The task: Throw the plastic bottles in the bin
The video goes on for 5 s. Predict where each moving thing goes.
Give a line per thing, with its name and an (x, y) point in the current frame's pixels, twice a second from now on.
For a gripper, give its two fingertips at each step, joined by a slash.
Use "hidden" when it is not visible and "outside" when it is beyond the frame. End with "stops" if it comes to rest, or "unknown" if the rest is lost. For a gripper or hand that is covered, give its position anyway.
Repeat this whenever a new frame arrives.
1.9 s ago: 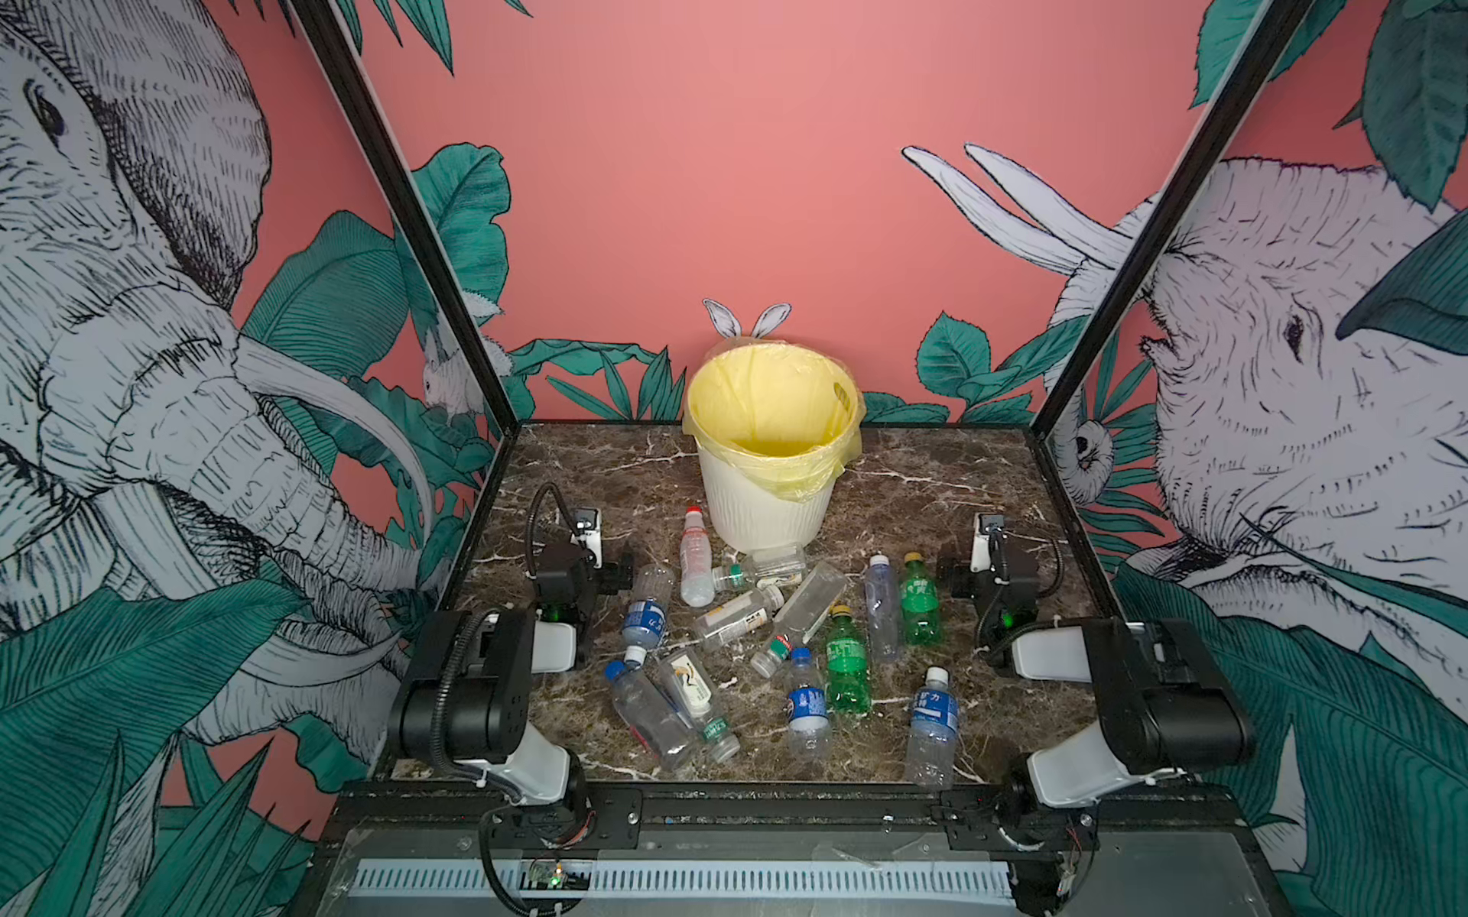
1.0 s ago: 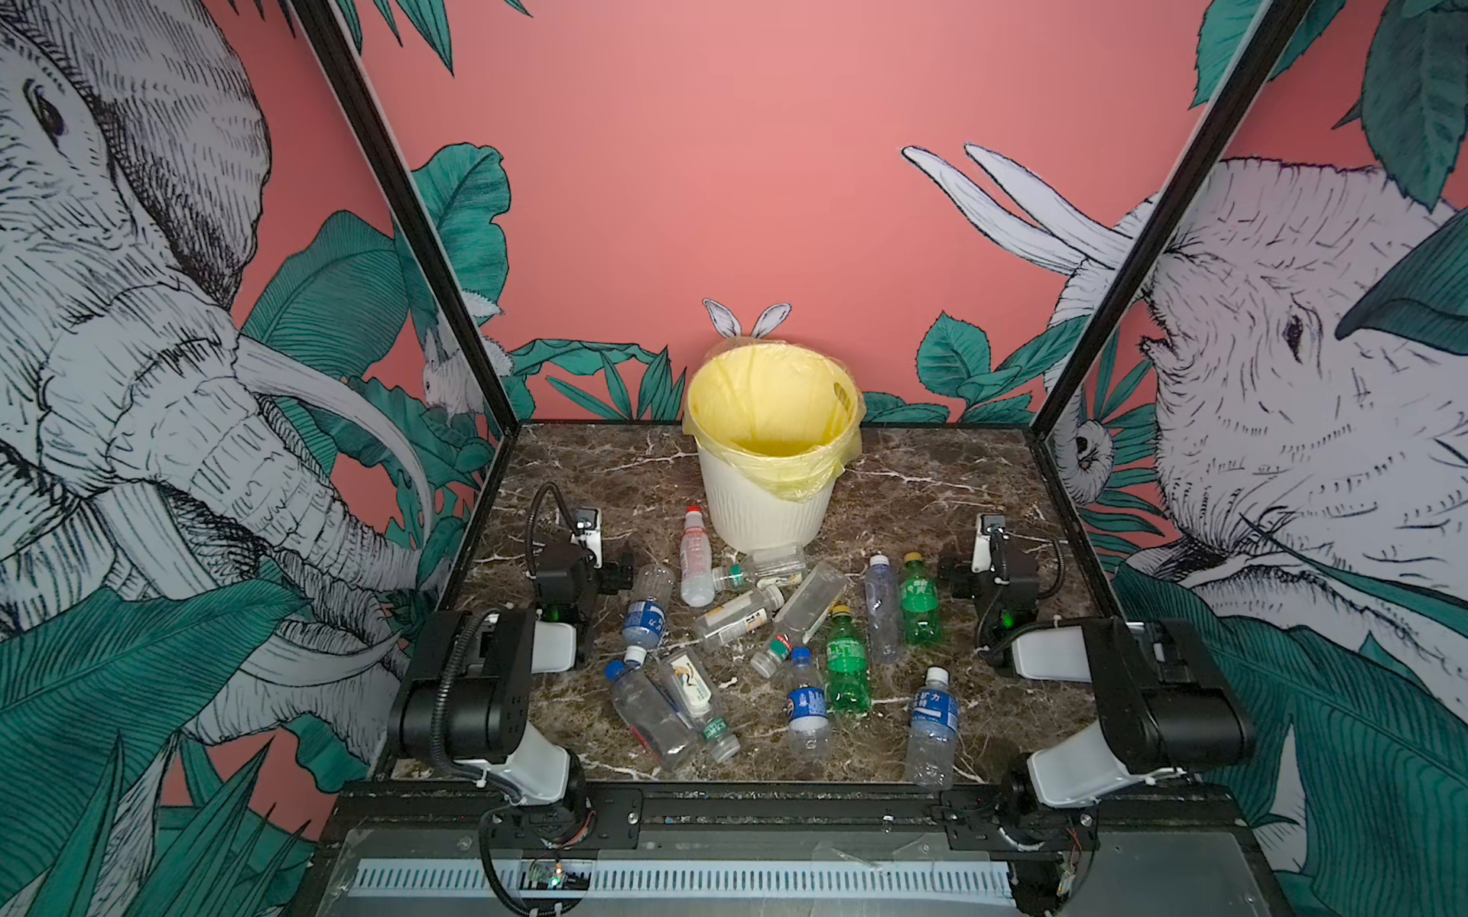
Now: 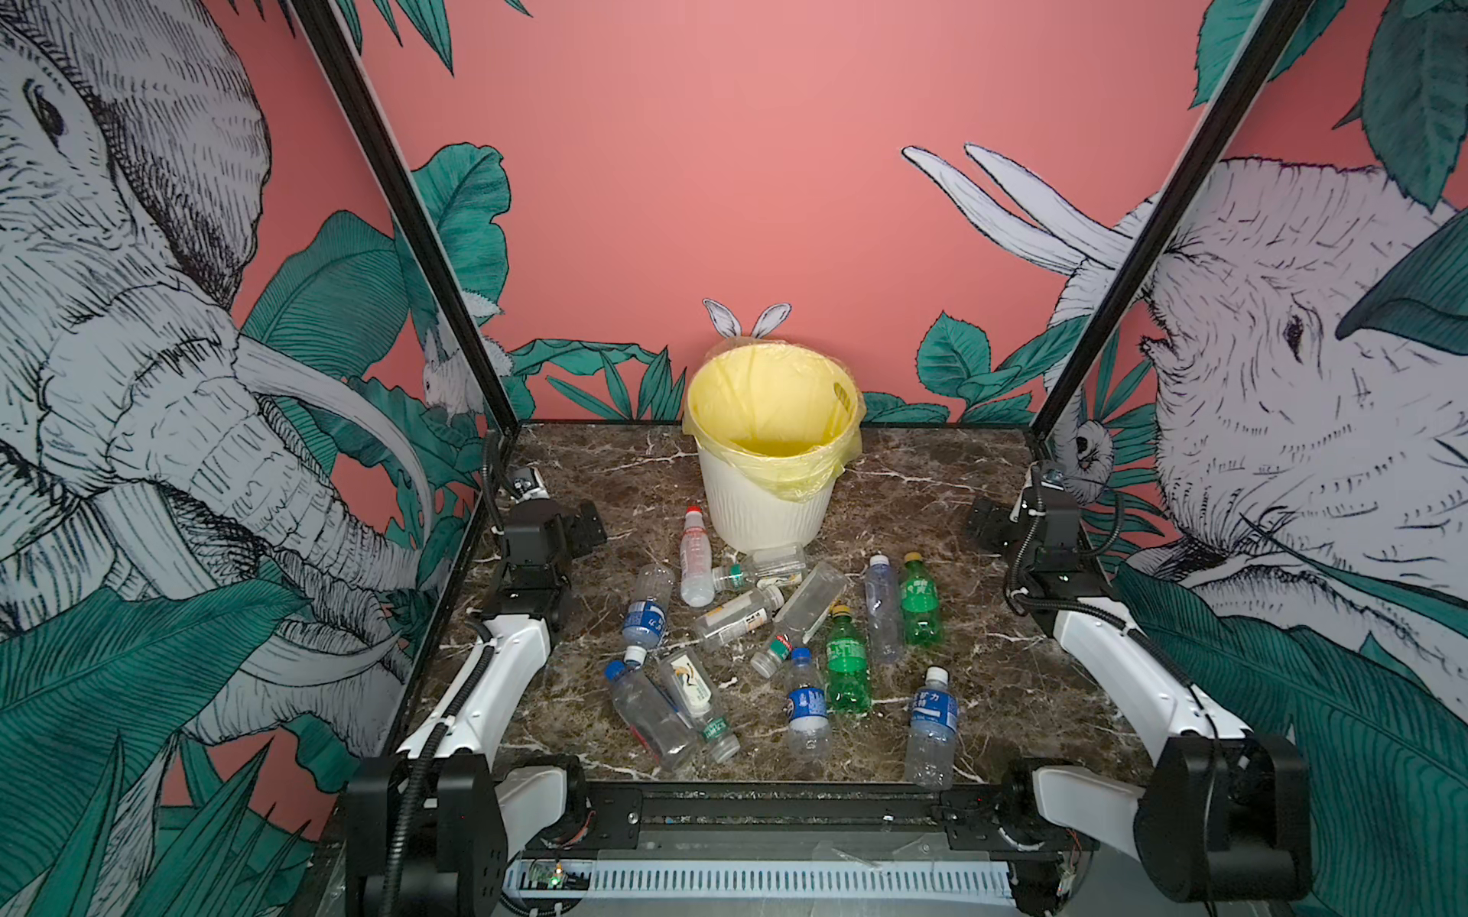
white-capped bottle with blue label: (931, 729) (931, 729) (931, 729) (931, 729) (931, 729) (931, 729) (930, 722) (928, 695) (918, 654) (905, 613) (890, 566)
robot's left gripper: (525, 524)/(582, 505) (545, 564)/(599, 537) (553, 593)/(607, 565) (559, 607)/(614, 582) (562, 620)/(616, 595) (562, 620)/(617, 595) (562, 621)/(616, 596) (562, 622)/(617, 597) (566, 625)/(620, 599) stops
robot's right gripper: (975, 500)/(1030, 520) (955, 553)/(1006, 580) (934, 615)/(989, 643) (928, 674)/(984, 707) (916, 691)/(963, 720) (910, 698)/(952, 722) (913, 699)/(945, 716) (909, 666)/(941, 681) (900, 626)/(931, 637) (887, 589)/(915, 598) (875, 540)/(901, 546)

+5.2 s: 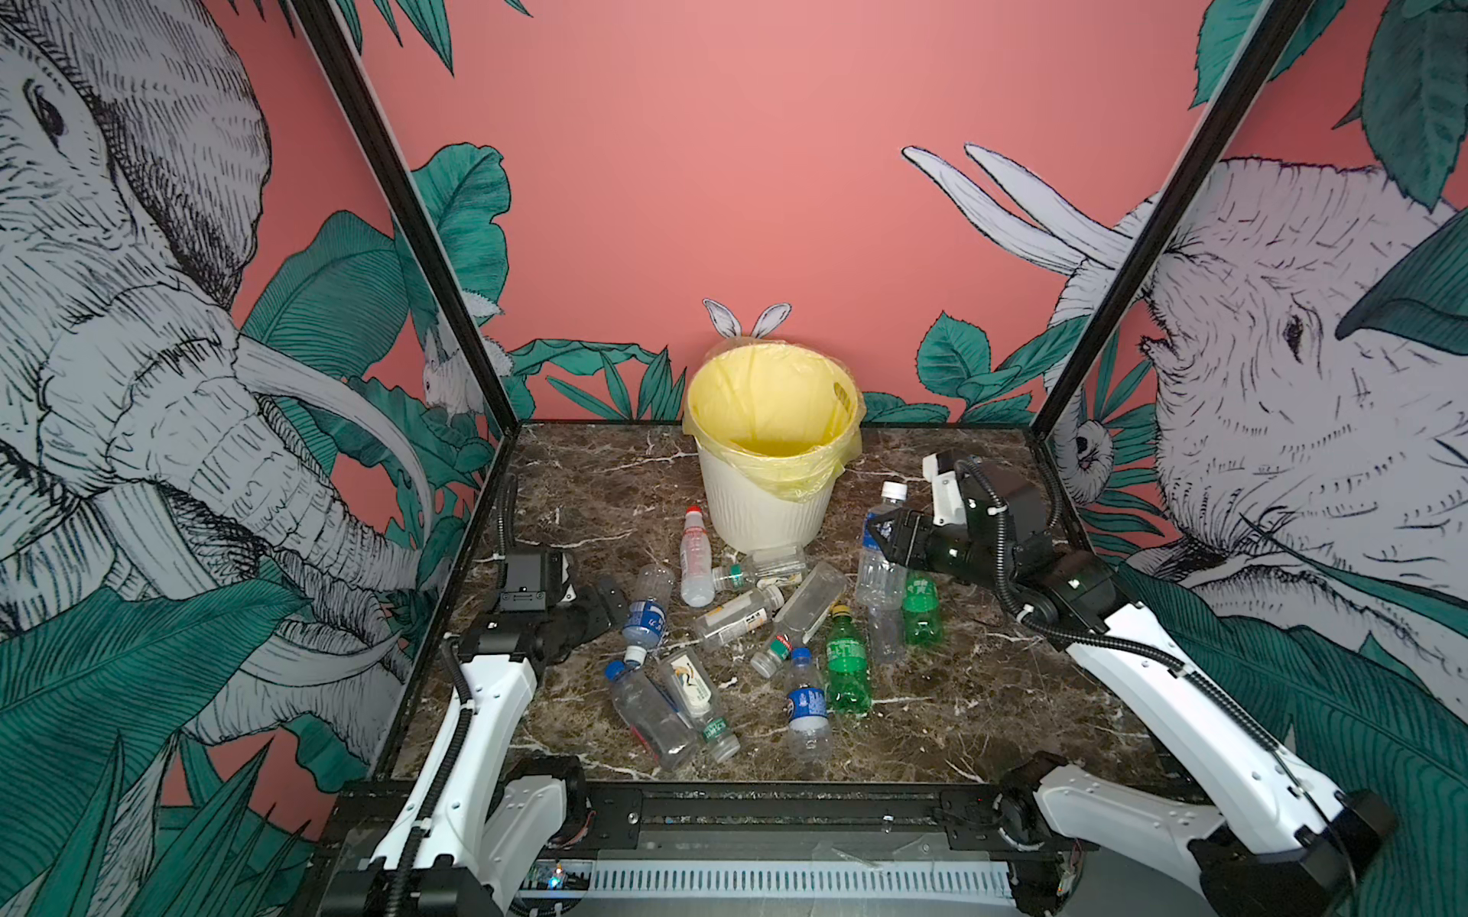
white-capped bottle with blue label: (883, 546) (890, 504) (817, 415) hidden hidden hidden hidden hidden hidden hidden hidden
robot's left gripper: (577, 631)/(626, 600) (584, 630)/(632, 598) (588, 629)/(635, 597) (590, 622)/(637, 591) (592, 616)/(641, 589) (592, 617)/(643, 593) (608, 622)/(661, 604) (612, 620)/(665, 608) (620, 620)/(672, 612) (621, 616)/(668, 613) (624, 621)/(661, 619)
robot's right gripper: (867, 526)/(892, 531) (877, 486)/(901, 487) (810, 346)/(848, 357) (819, 352)/(869, 362) (860, 448)/(910, 447) (876, 529)/(927, 532) (888, 559)/(937, 569) (889, 565)/(938, 576) (893, 580)/(942, 593) stops

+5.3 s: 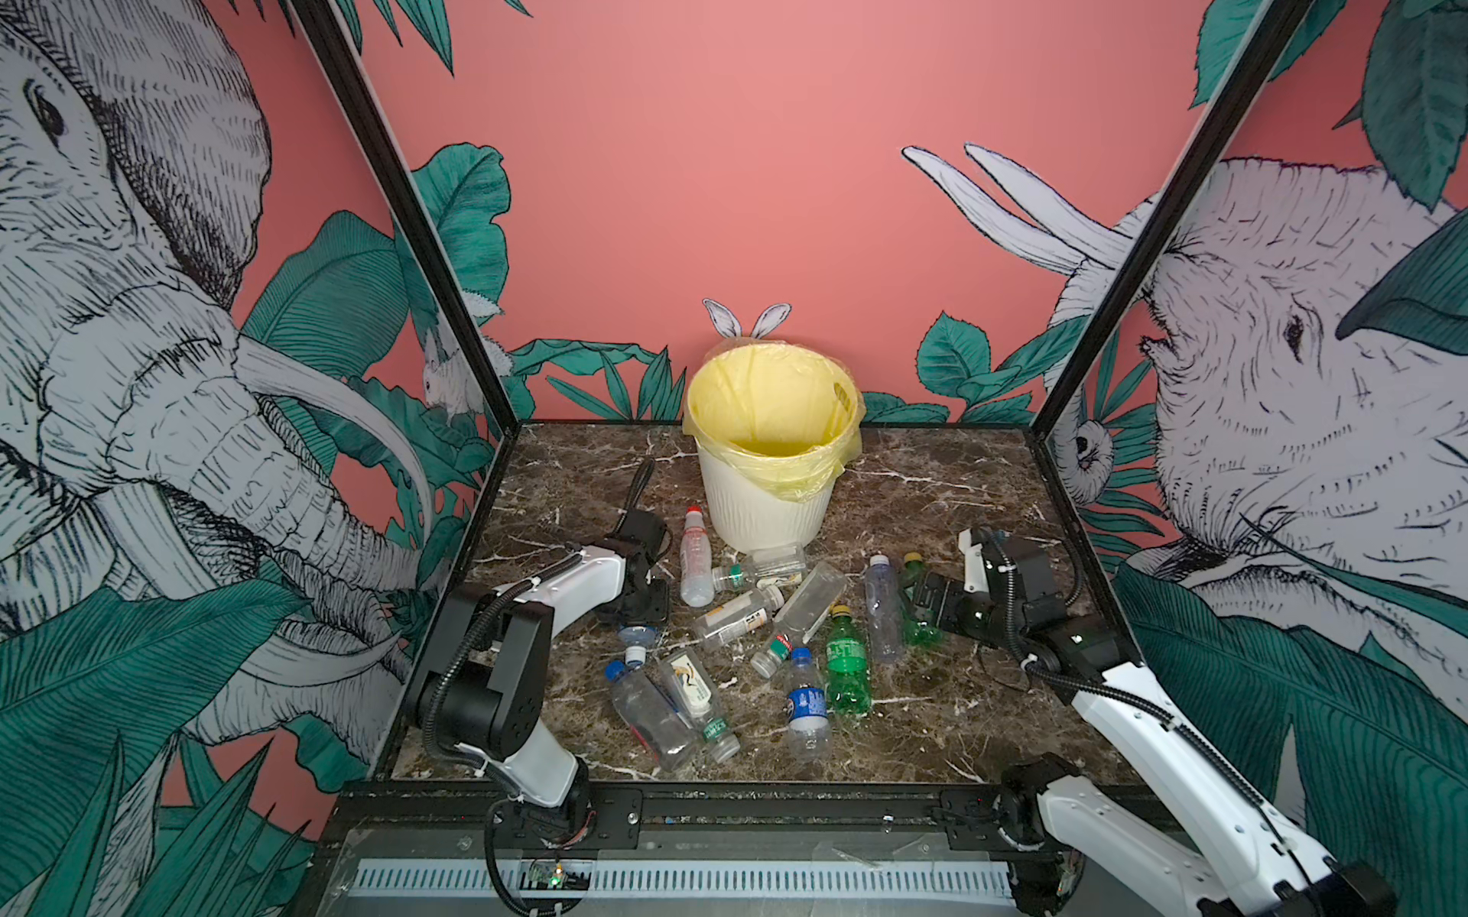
white-capped bottle with blue label: (645, 612) (640, 603) (642, 591) (645, 580) (649, 580) (657, 544) (664, 514) (671, 480) (683, 472) (724, 414) hidden
robot's left gripper: (623, 620)/(658, 618) (621, 606)/(655, 603) (625, 595)/(659, 590) (634, 586)/(666, 580) (643, 586)/(673, 580) (657, 546)/(685, 540) (666, 518)/(694, 512) (675, 482)/(700, 476) (677, 490)/(701, 486) (701, 393)/(726, 384) (722, 360)/(761, 338)

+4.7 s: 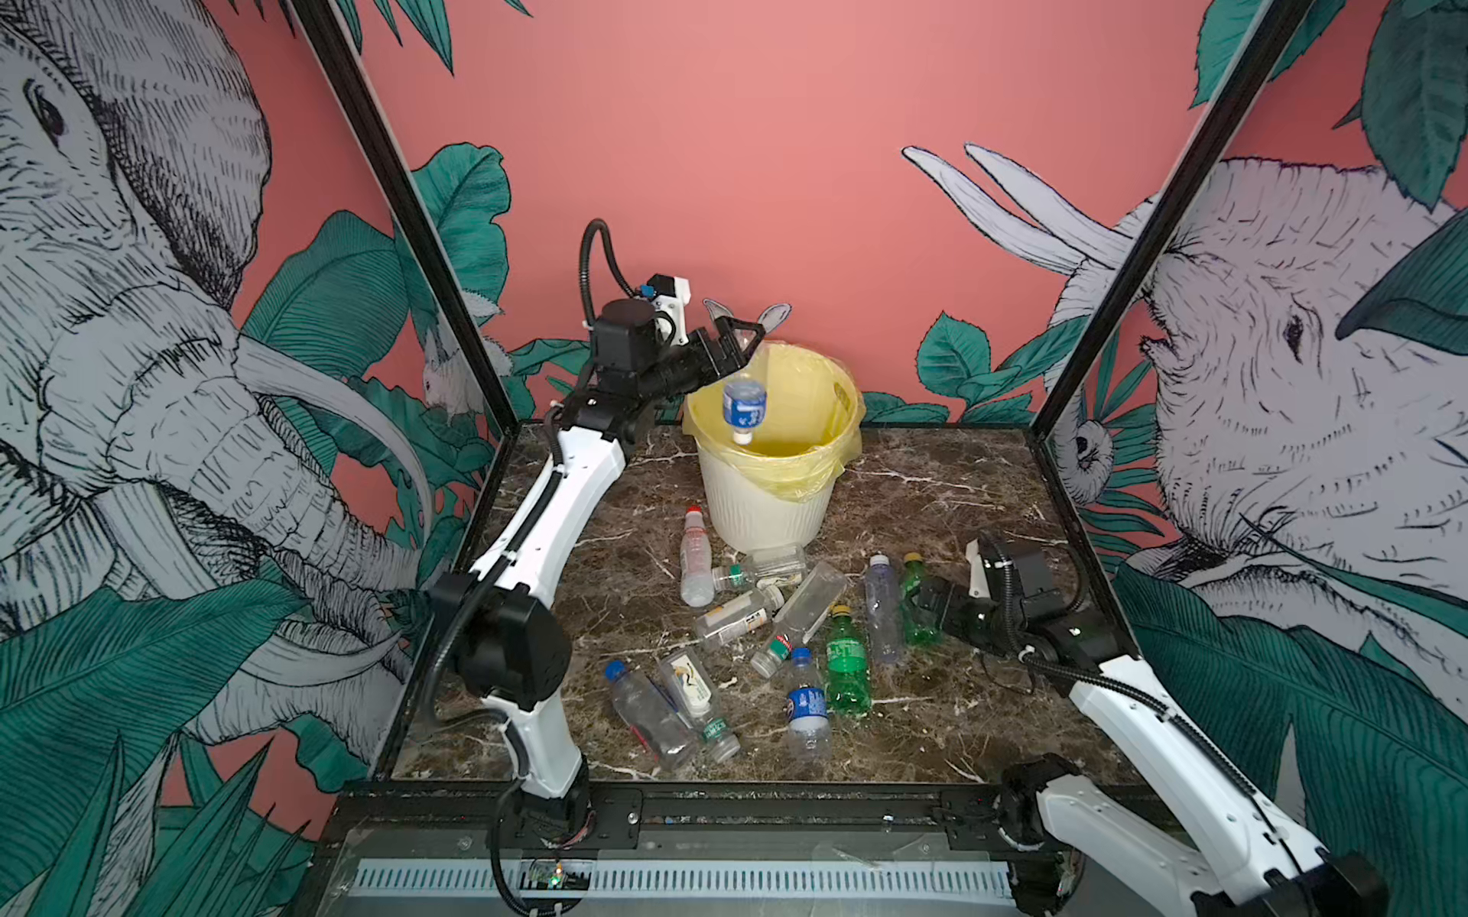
robot's left gripper: (726, 352)/(763, 331) (703, 348)/(746, 330) (678, 419)/(726, 408) (636, 480)/(687, 469) (621, 522)/(675, 511) (606, 556)/(662, 547) (603, 576)/(659, 562) (604, 577)/(658, 561) stops
robot's right gripper: (908, 596)/(956, 619) (919, 598)/(970, 621) (938, 584)/(990, 612) (930, 595)/(986, 614) (921, 598)/(977, 614) (909, 602)/(963, 615) (908, 596)/(951, 607) (906, 595)/(942, 605) (903, 599)/(937, 608) (905, 593)/(934, 602) (903, 587)/(929, 596)

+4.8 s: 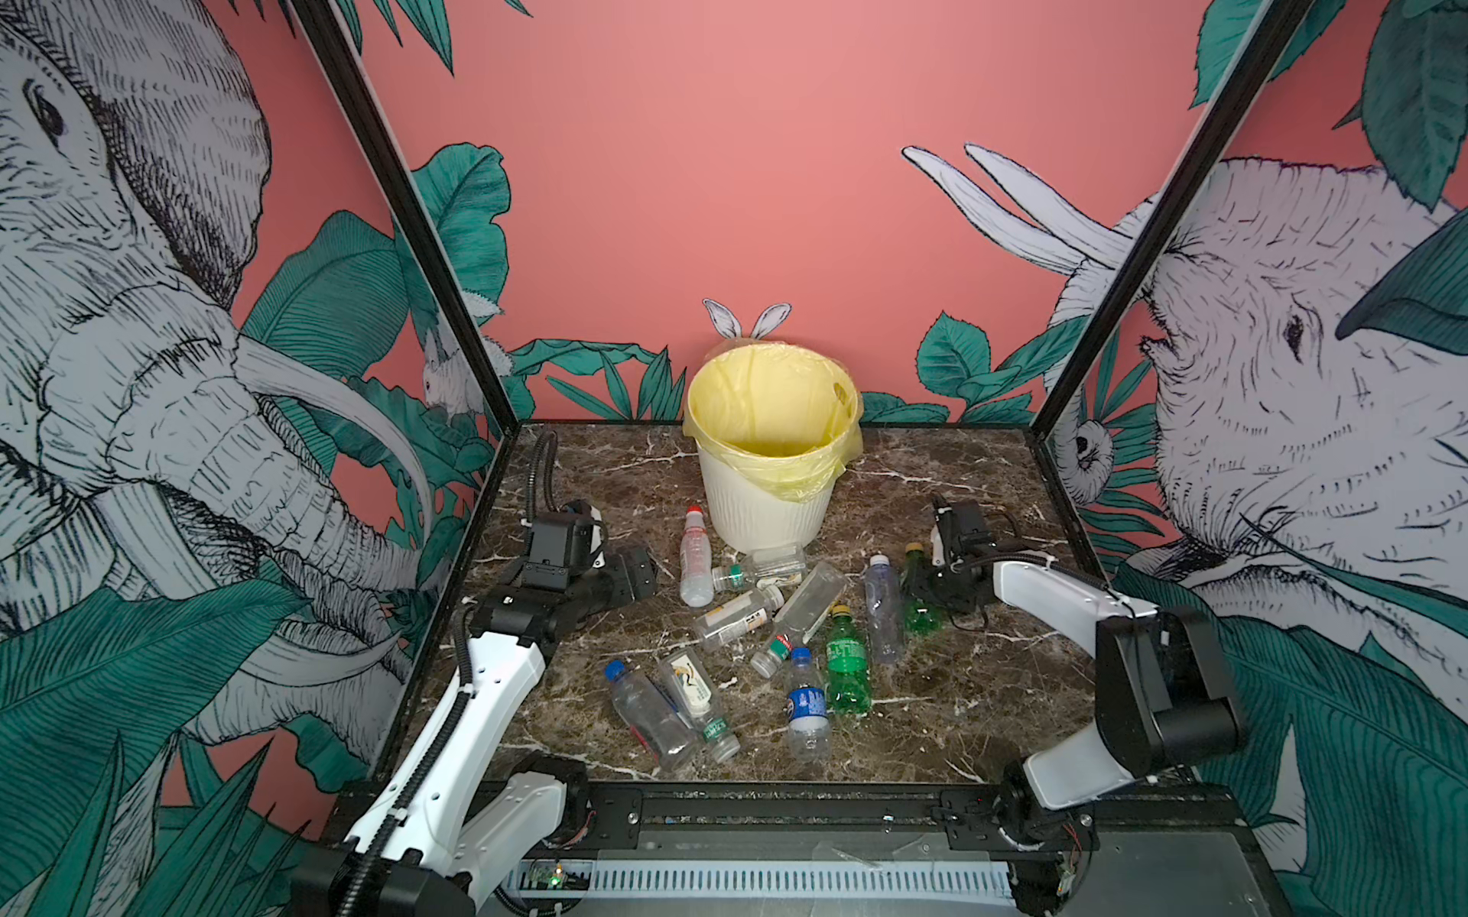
green bottle with yellow cap: (917, 589) (919, 584) (918, 573) (914, 561) (911, 533) (909, 496) (905, 477) (895, 454) (795, 439) (770, 448) (768, 452)
robot's left gripper: (600, 586)/(654, 567) (598, 589)/(653, 570) (598, 588)/(653, 570) (597, 588)/(651, 569) (597, 589)/(651, 570) (596, 589)/(650, 569) (592, 590)/(646, 568) (589, 594)/(643, 572) (582, 596)/(636, 572) (575, 613)/(630, 585) (573, 629)/(628, 598)
robot's right gripper: (903, 589)/(930, 598) (905, 587)/(930, 596) (906, 574)/(927, 583) (904, 563)/(923, 572) (901, 536)/(917, 546) (898, 498)/(908, 507) (904, 494)/(913, 500) (885, 464)/(895, 470) (803, 376)/(839, 394) (841, 430)/(880, 438) (855, 492)/(898, 503)

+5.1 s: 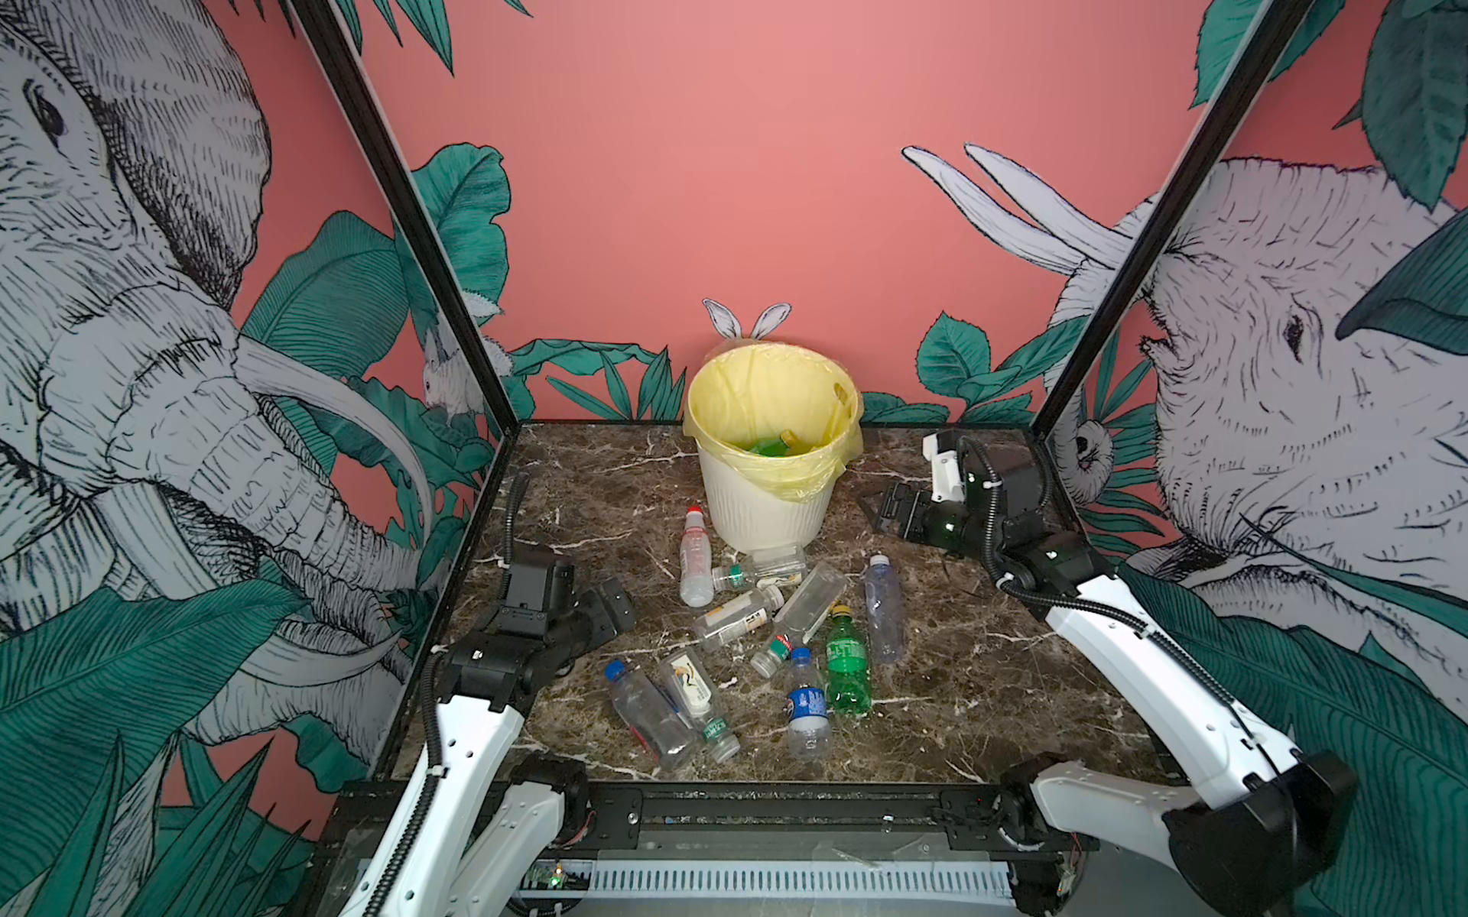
clear square bottle with blue cap: (649, 713) (649, 713) (649, 713) (649, 713) (651, 713) (648, 716) (642, 722) (637, 717) (633, 708) (631, 688) (628, 656)
robot's left gripper: (577, 634)/(630, 601) (580, 669)/(631, 629) (593, 713)/(640, 667) (605, 727)/(649, 680) (611, 735)/(653, 689) (620, 734)/(658, 692) (624, 729)/(654, 696) (623, 727)/(653, 696) (615, 715)/(646, 688) (611, 690)/(643, 665) (613, 652)/(645, 631)
robot's right gripper: (858, 498)/(901, 509) (874, 519)/(919, 533) (891, 534)/(937, 550) (892, 545)/(938, 562) (890, 545)/(934, 564) (891, 544)/(935, 564) (892, 542)/(935, 563) (887, 546)/(931, 567) (886, 548)/(929, 569) (887, 553)/(930, 576) (886, 564)/(929, 586)

